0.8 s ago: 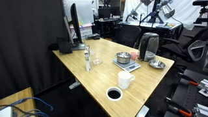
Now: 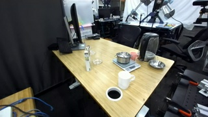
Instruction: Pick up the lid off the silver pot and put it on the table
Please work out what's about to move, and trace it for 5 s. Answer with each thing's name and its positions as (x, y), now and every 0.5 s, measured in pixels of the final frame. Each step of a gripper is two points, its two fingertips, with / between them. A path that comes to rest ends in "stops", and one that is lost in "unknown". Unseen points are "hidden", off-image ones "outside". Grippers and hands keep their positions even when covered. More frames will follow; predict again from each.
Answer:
black robot gripper: outside outside (139, 23)/(138, 21) (133, 31)/(132, 29) (127, 39)/(126, 37) (123, 49)/(122, 46) (124, 57)/(123, 53) (124, 57)/(123, 54) (123, 56)/(123, 54) (123, 54)/(123, 53) (123, 54)/(123, 53)

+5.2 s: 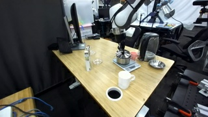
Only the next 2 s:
silver pot lid: (123, 54) (126, 50) (132, 60) (138, 72) (145, 83)
black robot gripper: (123, 54)/(123, 52) (126, 50)/(125, 48) (131, 59)/(131, 58) (138, 70)/(137, 68) (144, 81)/(143, 79)

